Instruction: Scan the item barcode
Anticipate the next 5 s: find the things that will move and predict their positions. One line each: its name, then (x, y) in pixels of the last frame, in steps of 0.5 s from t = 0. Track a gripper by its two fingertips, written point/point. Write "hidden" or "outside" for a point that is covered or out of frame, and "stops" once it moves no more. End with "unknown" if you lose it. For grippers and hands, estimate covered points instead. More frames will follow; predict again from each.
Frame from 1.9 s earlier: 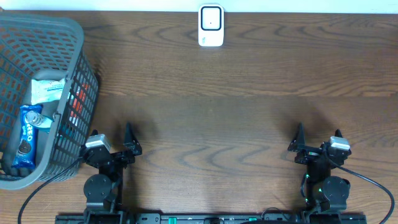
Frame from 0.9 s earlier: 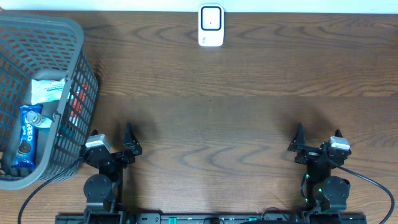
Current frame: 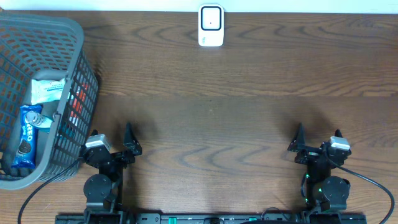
robot's left gripper: (97, 131)/(128, 124) (103, 131)/(134, 127) (108, 139)/(138, 134) (108, 138)/(138, 134) (108, 141)/(138, 136) (103, 139)/(134, 134) (104, 138)/(136, 132) (107, 132)/(138, 128) (106, 133)/(139, 129) (99, 114)/(133, 106) (87, 96)/(123, 84)

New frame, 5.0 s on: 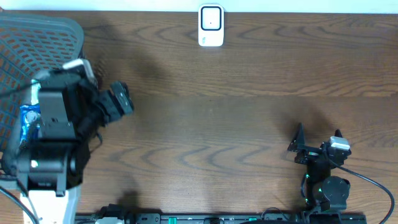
robot's left gripper: (87, 96)/(123, 84) (24, 100)/(48, 68) (20, 125)/(37, 91) (31, 128)/(47, 98) (30, 132)/(47, 102) (37, 136)/(53, 108) (44, 132)/(51, 120) (11, 116)/(20, 96) (11, 135)/(26, 101) (26, 137)/(39, 113) (34, 142)/(47, 118)

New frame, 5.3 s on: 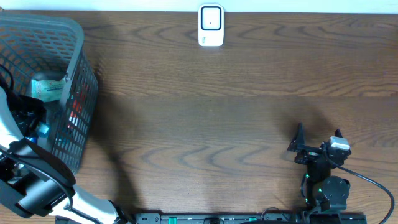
teal mouthwash bottle: (44, 128) (42, 127) (76, 107) (119, 86) (162, 65) (182, 80) (202, 95) stops
robot's left gripper: (39, 135)/(44, 125) (34, 131)/(40, 121) (12, 102)/(18, 90) (72, 62)/(81, 51) (146, 65)/(158, 58) (188, 84)/(197, 76) (196, 96)/(201, 88) (197, 104)/(204, 86) (194, 96)/(205, 76) (72, 66)/(95, 29) (12, 94)/(23, 57)

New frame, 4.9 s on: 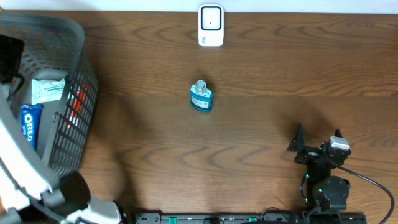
pale green wipes packet: (49, 91) (49, 91) (49, 91) (49, 91) (49, 91) hidden (43, 83) (63, 50) (241, 65) (237, 87) (233, 108)
robot's left gripper: (6, 96)/(16, 56) (38, 91)/(44, 62) (50, 95)/(54, 68) (45, 106)/(50, 81) (52, 106)/(55, 81) (58, 103)/(59, 91) (36, 91)/(37, 85) (71, 52)/(75, 44) (237, 80)/(245, 79) (227, 109)/(246, 109) (232, 94)/(261, 96)

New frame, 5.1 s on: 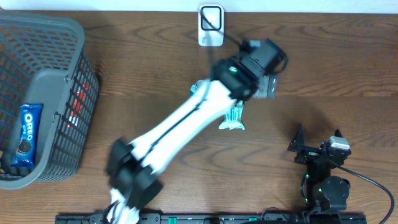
red stick sachet: (78, 105) (78, 105) (78, 105) (78, 105) (77, 105) (72, 106) (46, 93) (137, 61) (234, 66) (262, 106) (259, 118)
robot's left gripper: (235, 75)/(268, 79) (12, 60)/(48, 28) (26, 96)/(57, 76) (49, 106)/(78, 93) (63, 118)/(89, 107) (77, 111)/(78, 110) (45, 100)/(47, 99) (93, 43)/(94, 43) (249, 81)/(250, 82) (258, 116)/(259, 116) (251, 109)/(279, 116)

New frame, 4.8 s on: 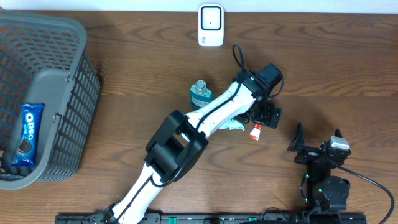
blue Oreo pack: (29, 136) (29, 136) hidden hidden (29, 136) (29, 136) (29, 136) (29, 136) (27, 91) (36, 34) (115, 84)
robot's left gripper: (248, 120)/(275, 126) (254, 62)/(287, 78) (33, 58)/(90, 51) outside/(26, 62) (7, 111)/(36, 90) (33, 137)/(60, 122) (24, 141)/(53, 127) (35, 139)/(37, 138) (31, 97)/(33, 95) (57, 44)/(60, 42) (144, 103)/(146, 102)

